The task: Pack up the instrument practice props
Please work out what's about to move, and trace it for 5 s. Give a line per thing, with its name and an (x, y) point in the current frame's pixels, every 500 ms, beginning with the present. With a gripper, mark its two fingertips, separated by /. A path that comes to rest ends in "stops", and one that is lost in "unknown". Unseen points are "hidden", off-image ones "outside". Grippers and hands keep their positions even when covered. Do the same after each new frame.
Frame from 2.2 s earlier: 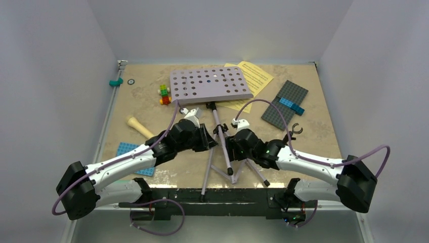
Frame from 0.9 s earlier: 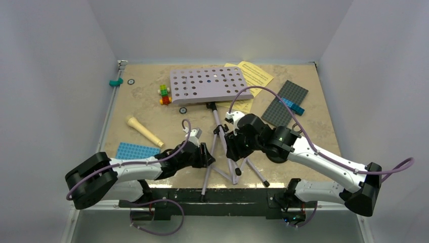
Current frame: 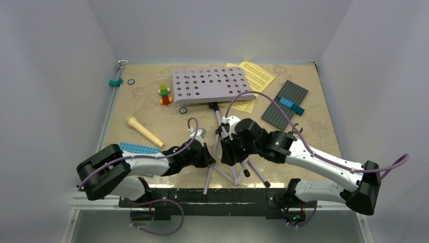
lilac music stand with tripod legs: (219, 118) (218, 118) (214, 119) (213, 119) (212, 119) (209, 119) (203, 119) stops
robot's left gripper: (213, 160)/(214, 160) (211, 160)/(212, 160) (209, 161)/(210, 161) (208, 162)/(208, 162) (208, 162)/(208, 162) (206, 162)/(207, 162) (199, 163)/(200, 163) (197, 163)/(198, 163) (201, 161)/(202, 161) (204, 159)/(205, 159) (203, 158)/(204, 158)
robot's right gripper: (223, 160)/(230, 155) (231, 156)/(240, 149) (237, 160)/(238, 159) (227, 164)/(229, 164) (220, 167)/(222, 166) (214, 170)/(217, 169) (219, 165)/(223, 163) (220, 169)/(224, 166) (217, 174)/(221, 172) (218, 175)/(222, 173) (218, 174)/(226, 169)

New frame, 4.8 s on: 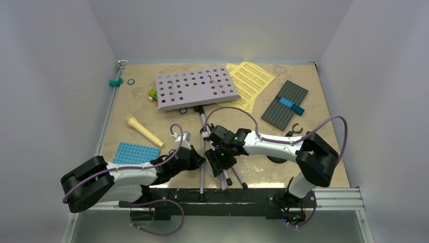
lilac music stand with tripod legs: (203, 119) (204, 118) (203, 119) (205, 118) (209, 119) stops
robot's left gripper: (203, 158)/(204, 158) (203, 157)/(204, 157) (203, 158)/(204, 158) (206, 156)/(207, 156) (208, 155)/(209, 154) (201, 149)/(215, 146) (186, 147)/(203, 141) (184, 150)/(199, 142) (180, 153)/(193, 145) stops
robot's right gripper: (216, 175)/(224, 170) (223, 171)/(230, 166) (228, 176)/(229, 175) (222, 181)/(223, 180) (216, 177)/(224, 172) (212, 170)/(228, 163) (212, 167)/(230, 162) (208, 161)/(226, 156) (201, 158)/(220, 152) (209, 155)/(228, 149) (213, 162)/(229, 155)

